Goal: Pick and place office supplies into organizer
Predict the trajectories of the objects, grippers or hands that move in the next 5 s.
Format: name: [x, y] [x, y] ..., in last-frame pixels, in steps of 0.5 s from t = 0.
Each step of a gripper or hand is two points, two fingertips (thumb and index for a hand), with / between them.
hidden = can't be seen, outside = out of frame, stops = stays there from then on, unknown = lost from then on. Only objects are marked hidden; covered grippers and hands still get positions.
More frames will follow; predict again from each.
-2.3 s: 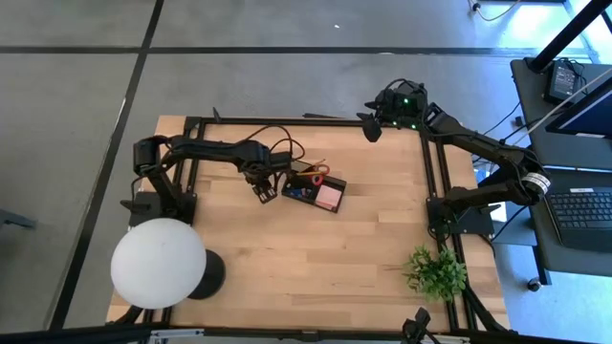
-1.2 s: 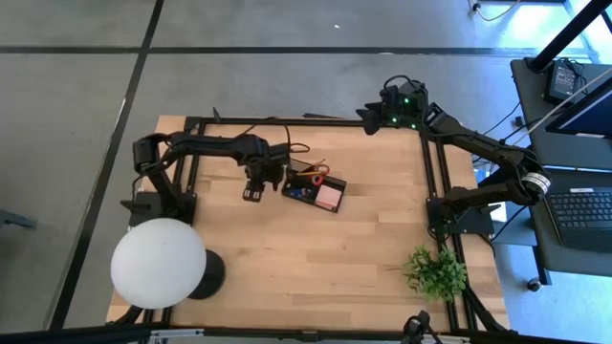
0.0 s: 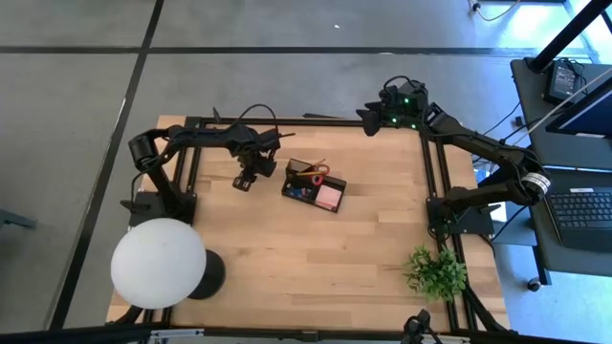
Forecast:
robot's left gripper: [257, 173]/[254, 180] [256, 173]/[252, 180] [254, 177]/[250, 184] [252, 179]/[251, 183] [253, 178]/[251, 181] [268, 175]/[267, 178] [282, 184]/[281, 188] [293, 188]/[293, 192] [293, 186]/[293, 190] [291, 186]/[292, 193] [280, 160]/[283, 168]
robot's right gripper: [357, 111]/[365, 105] [357, 111]/[365, 105] [357, 111]/[365, 105] [357, 111]/[365, 105] [357, 111]/[365, 105] [357, 111]/[365, 105] [357, 112]/[365, 106] [358, 116]/[366, 110] [358, 118]/[366, 112] [358, 118]/[366, 112] [352, 127]/[358, 120]

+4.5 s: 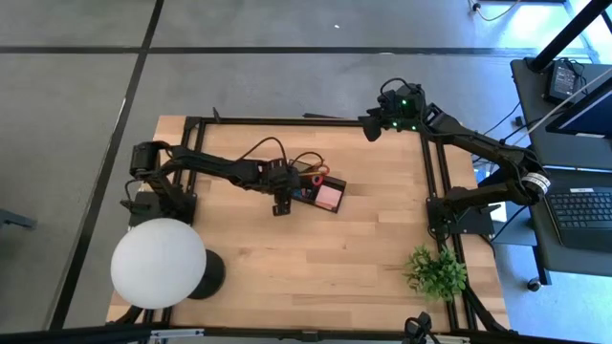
robot's left gripper: [291, 186]/[292, 193] [280, 160]/[283, 168] [260, 128]/[263, 135] [231, 129]/[236, 135] [217, 135]/[221, 140] [220, 140]/[225, 144] stops
robot's right gripper: [358, 118]/[366, 112] [352, 127]/[358, 120] [357, 142]/[361, 129] [393, 150]/[398, 137] [400, 154]/[404, 141] [392, 161]/[395, 149] [385, 167]/[389, 156] stops

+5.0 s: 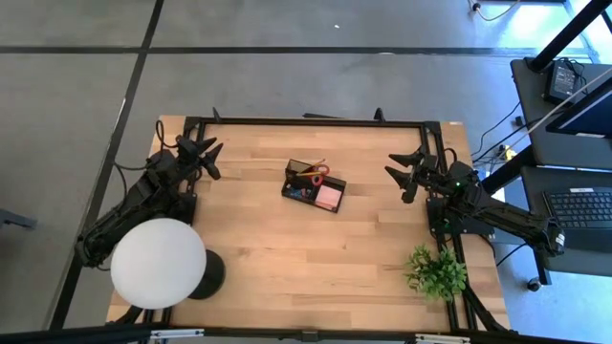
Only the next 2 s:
human hand: outside outside [570, 288]/[577, 274] [553, 250]/[561, 230] [553, 250]/[560, 230]

